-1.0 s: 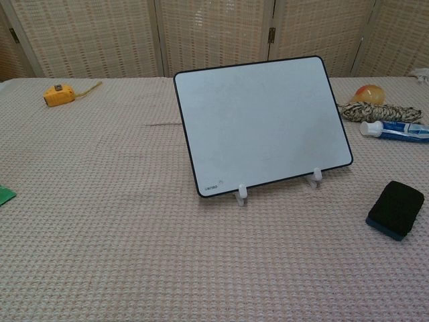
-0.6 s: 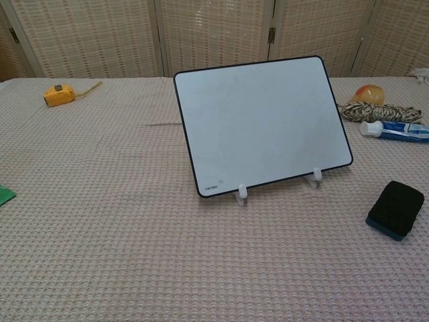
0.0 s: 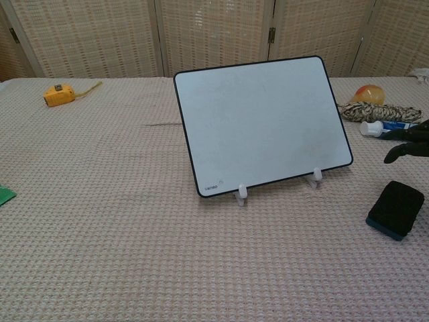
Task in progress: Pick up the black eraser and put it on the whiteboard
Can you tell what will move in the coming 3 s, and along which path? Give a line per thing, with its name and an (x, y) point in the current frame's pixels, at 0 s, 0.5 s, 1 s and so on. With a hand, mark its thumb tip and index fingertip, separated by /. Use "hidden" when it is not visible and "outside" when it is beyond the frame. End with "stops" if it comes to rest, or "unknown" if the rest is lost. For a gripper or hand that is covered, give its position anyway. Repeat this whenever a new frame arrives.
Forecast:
black eraser with blue base: (395, 210) (395, 210) (398, 213) (385, 183) (335, 135) (312, 116) (308, 114)
five-fingered robot hand: (428, 198)/(386, 162) (425, 221)/(375, 184) (418, 223)/(381, 197) (404, 195)/(373, 169) (347, 148)/(327, 121) (322, 130)/(299, 91) (333, 135)/(305, 76)

